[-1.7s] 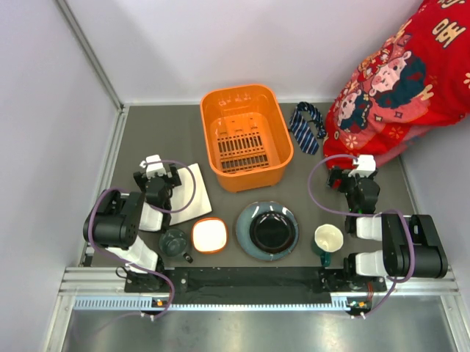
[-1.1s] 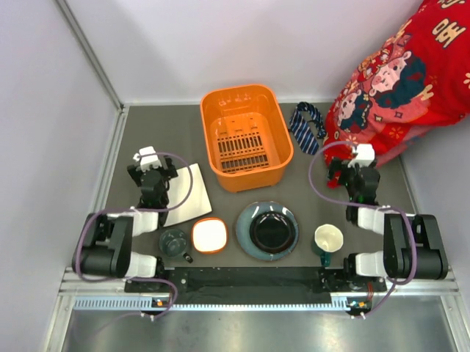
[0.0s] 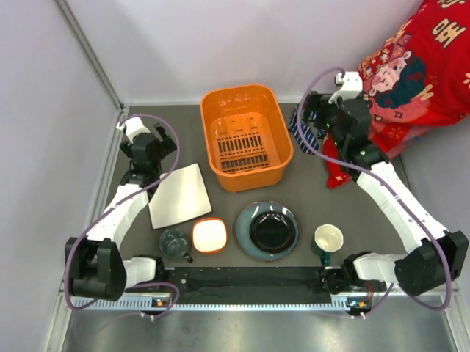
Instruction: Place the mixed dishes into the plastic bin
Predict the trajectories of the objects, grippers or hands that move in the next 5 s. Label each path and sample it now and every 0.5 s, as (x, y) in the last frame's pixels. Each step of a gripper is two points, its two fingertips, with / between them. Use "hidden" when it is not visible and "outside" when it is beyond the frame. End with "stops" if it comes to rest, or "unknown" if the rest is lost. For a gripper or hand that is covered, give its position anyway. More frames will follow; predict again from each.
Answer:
robot's left gripper: (144, 150)/(166, 138) (144, 158)/(166, 146) (144, 158)/(167, 146) (145, 158)/(168, 147) (146, 159)/(169, 148) (146, 157)/(168, 146) (144, 159)/(167, 148) (144, 161)/(167, 149) (144, 161)/(167, 150) (141, 163)/(164, 152) (139, 165)/(162, 153)
robot's right gripper: (300, 104)/(329, 104) (276, 110)/(303, 107) (287, 107)/(310, 111) (285, 115)/(308, 119) (290, 125)/(318, 120) (303, 121)/(333, 118) (270, 147)/(295, 147) (232, 194)/(256, 185) (215, 198)/(238, 189) (183, 196)/(206, 184) (185, 184)/(207, 172)

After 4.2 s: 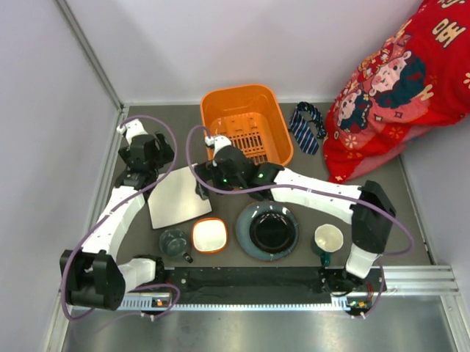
orange plastic bin: (246, 136) (248, 134) (251, 131) stops
robot's left gripper: (143, 161)/(166, 150) (140, 164)/(163, 153) (138, 166)/(162, 154) (138, 167)/(162, 155) (132, 165)/(155, 152) (133, 170)/(155, 156) (138, 186)/(158, 170) (138, 204)/(156, 186) (142, 210)/(159, 193) stops
robot's right gripper: (197, 191)/(220, 181) (184, 194)/(206, 182) (191, 184)/(213, 173) (198, 197)/(220, 187) (194, 201)/(216, 192) (192, 197)/(213, 190) (191, 188)/(212, 182) (189, 191)/(210, 185) (190, 194)/(210, 187) (187, 195)/(206, 188) (186, 193)/(203, 188)

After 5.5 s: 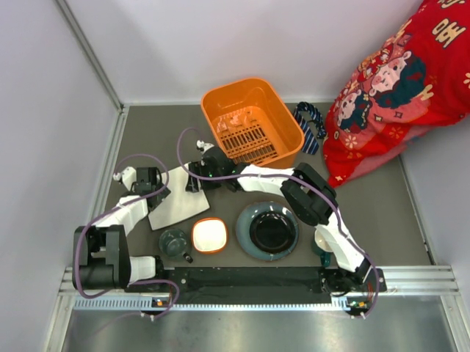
robot's right gripper: (186, 190)/(200, 187) (187, 190)/(197, 188) (192, 191)/(196, 190) (195, 191)/(195, 191) (199, 196)/(199, 196) (194, 196)/(194, 196) (191, 192)/(199, 189) (193, 184)/(207, 180) (192, 180)/(206, 177) (187, 178)/(200, 176) (194, 176)/(197, 176)

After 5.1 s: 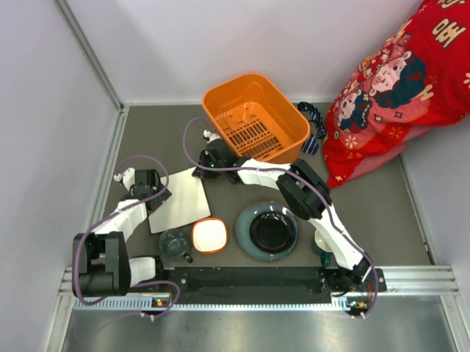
white square plate: (178, 200) (177, 202) (176, 202) (178, 202) (184, 197) (188, 192) (193, 185) (193, 178) (191, 176) stops
robot's left gripper: (146, 212)/(164, 196) (145, 212)/(163, 196) (146, 209)/(164, 193) (149, 203)/(166, 187) (149, 201)/(166, 184) (151, 201)/(168, 185) (158, 203)/(174, 188) (159, 197)/(174, 181) (167, 197)/(180, 180) (167, 195)/(181, 180) (173, 172)/(195, 166)
robot's right gripper: (195, 176)/(196, 176) (196, 177)/(197, 177) (195, 175)/(196, 175) (198, 173)/(198, 173) (203, 166)/(204, 166) (208, 161)/(208, 161) (210, 152)/(211, 152) (211, 146)/(212, 146) stops

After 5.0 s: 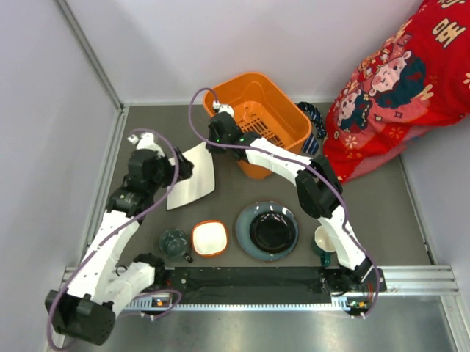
robot's left gripper: (170, 171)/(191, 165) (192, 186)/(217, 191) (191, 192)/(214, 199) (188, 194)/(212, 198) (190, 196)/(211, 199) (192, 194)/(207, 196) (189, 191)/(204, 194) (194, 190)/(204, 193) (198, 192)/(198, 192) (198, 192)/(198, 192) (195, 194)/(195, 194)
robot's right gripper: (208, 146)/(209, 146) (208, 146)/(208, 146) (207, 147)/(208, 147) (207, 147)/(208, 147) (207, 147)/(208, 147) (207, 147)/(208, 147) (207, 147)/(207, 147) (207, 147)/(207, 147) (203, 145)/(204, 145) (200, 147)/(205, 146) (198, 149)/(207, 148)

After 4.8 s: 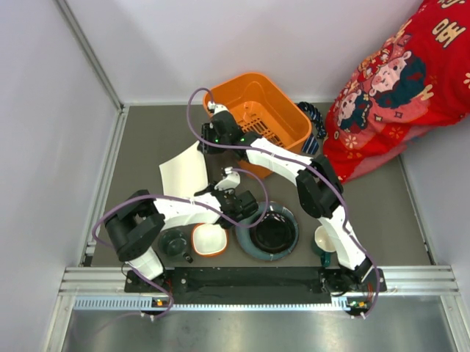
robot's left gripper: (196, 193)/(196, 194) (194, 194)/(194, 194) (194, 194)/(195, 195) (194, 194)/(195, 194) (194, 194)/(195, 194) (196, 194)/(196, 194) (199, 196)/(199, 196) (199, 195)/(200, 195) (200, 197)/(201, 197) (192, 192)/(209, 190) (185, 191)/(210, 189)
robot's right gripper: (200, 148)/(206, 147) (197, 150)/(206, 149) (195, 151)/(205, 149) (194, 155)/(203, 153) (192, 161)/(202, 157) (186, 158)/(195, 154) (185, 165)/(194, 161) (186, 165)/(192, 163) (187, 166)/(188, 166) stops

